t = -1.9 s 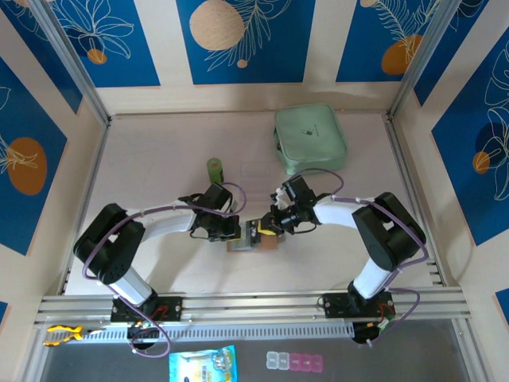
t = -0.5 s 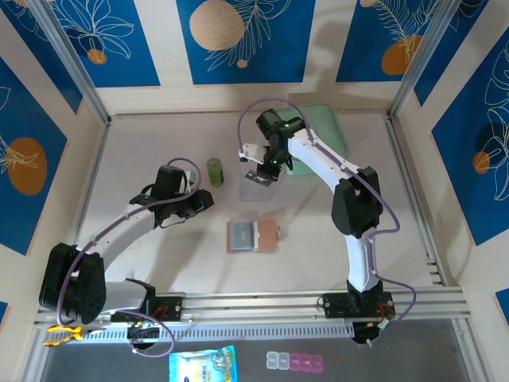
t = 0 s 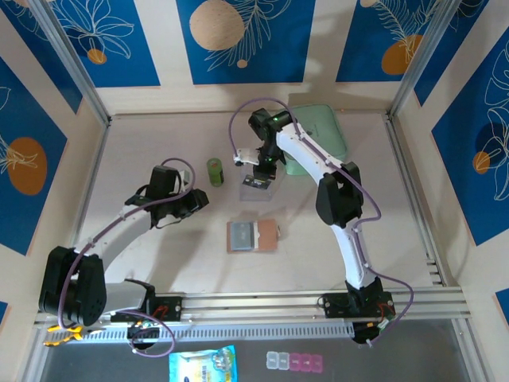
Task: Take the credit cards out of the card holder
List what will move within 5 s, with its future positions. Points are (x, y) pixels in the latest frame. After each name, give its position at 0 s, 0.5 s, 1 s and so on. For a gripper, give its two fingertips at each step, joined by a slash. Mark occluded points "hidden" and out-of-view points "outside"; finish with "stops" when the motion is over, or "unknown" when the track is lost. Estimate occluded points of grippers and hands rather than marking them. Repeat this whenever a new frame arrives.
black credit card: (256, 182) (257, 189) (256, 192) stops
robot's left gripper: (202, 204)/(207, 201) (200, 207)/(205, 203) (199, 209)/(204, 206) (199, 210)/(203, 207) (199, 210)/(203, 207) (200, 210)/(205, 206) (215, 213)/(219, 211) (228, 226)/(229, 226) (229, 239)/(229, 239) stops
robot's right gripper: (260, 179)/(260, 179) (259, 186)/(259, 185) (257, 192)/(257, 192) (257, 192)/(257, 189) (256, 181)/(257, 178) (255, 180)/(255, 180) (252, 189)/(252, 189) (252, 221)/(254, 221) (243, 227)/(252, 228) (239, 234)/(247, 235) (244, 236)/(253, 237)

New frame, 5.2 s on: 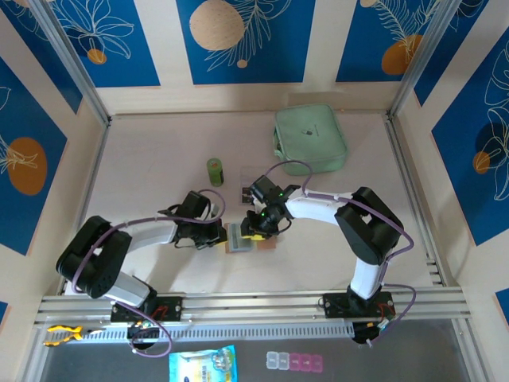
robot's left gripper: (227, 240)/(227, 240) (228, 231)/(232, 229) (236, 232)/(242, 230) (239, 232)/(244, 229) (250, 227)/(259, 224) (257, 225)/(266, 221) (259, 228)/(268, 225) (254, 221)/(263, 217) (232, 228)/(238, 225) (231, 235)/(233, 234) (231, 238)/(231, 238)
robot's right gripper: (245, 236)/(253, 237) (249, 237)/(256, 238) (249, 237)/(255, 238) (253, 235)/(260, 237) (266, 223)/(273, 225) (272, 223)/(279, 224) (273, 225)/(279, 227) (270, 225)/(277, 227) (249, 225)/(255, 226) (244, 229)/(250, 230) (244, 231)/(250, 232)

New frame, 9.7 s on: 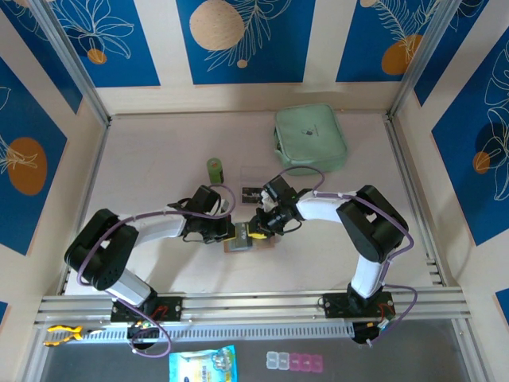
black credit card: (246, 234) (247, 233) (253, 230) (255, 222) (254, 209) (255, 193) (256, 184) (256, 188) (256, 191) stops
robot's left gripper: (235, 237)/(235, 237) (235, 237)/(235, 237) (235, 236)/(235, 236) (235, 233)/(236, 233) (226, 223)/(229, 222) (216, 228)/(220, 226) (212, 229)/(215, 227) (209, 232)/(213, 231) (210, 234)/(214, 232) (215, 233)/(218, 232) (215, 233)/(218, 231)
robot's right gripper: (250, 234)/(253, 235) (253, 232)/(253, 233) (260, 227)/(260, 227) (262, 220)/(263, 220) (260, 208)/(261, 208) (261, 185)/(261, 185) (262, 182)/(262, 181) (262, 187)/(262, 186) (263, 187)/(263, 184) (259, 179)/(260, 179) (258, 183)/(260, 179)

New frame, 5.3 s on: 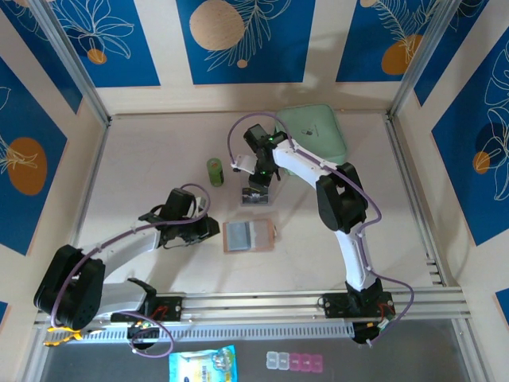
robot's left gripper: (215, 232)/(218, 231) (216, 232)/(219, 230) (224, 235)/(226, 234) (227, 237)/(227, 237) (225, 240)/(225, 240) (224, 240)/(224, 240) (223, 240)/(223, 240) (221, 238)/(222, 238) (226, 233)/(230, 231) (231, 235)/(237, 233) (235, 234)/(239, 232)
robot's right gripper: (257, 186)/(259, 180) (258, 181)/(261, 175) (254, 191)/(257, 190) (243, 227)/(250, 228) (237, 229)/(244, 231) (237, 233)/(244, 234) (241, 235)/(247, 236) (242, 235)/(248, 236) (244, 236)/(249, 237) (247, 236)/(251, 237) (249, 236)/(252, 237)

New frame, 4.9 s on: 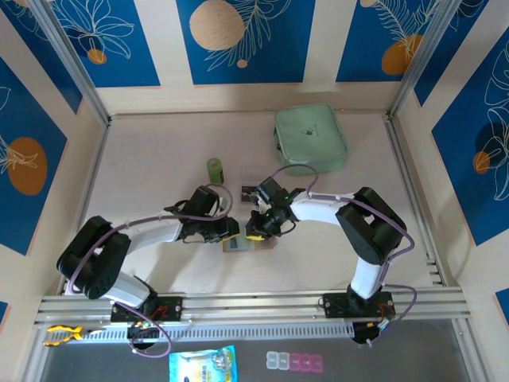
robot's left gripper: (234, 235)/(239, 233) (239, 228)/(244, 226) (250, 227)/(259, 223) (255, 227)/(265, 224) (239, 228)/(244, 225) (229, 234)/(232, 232) stops
robot's right gripper: (249, 236)/(252, 237) (251, 228)/(255, 229) (266, 218)/(270, 219) (273, 219)/(278, 221) (260, 224)/(264, 225) (246, 230)/(249, 231) (244, 233)/(249, 234) (242, 234)/(247, 235) (240, 233)/(243, 233) (242, 233)/(248, 234) (244, 232)/(249, 233)

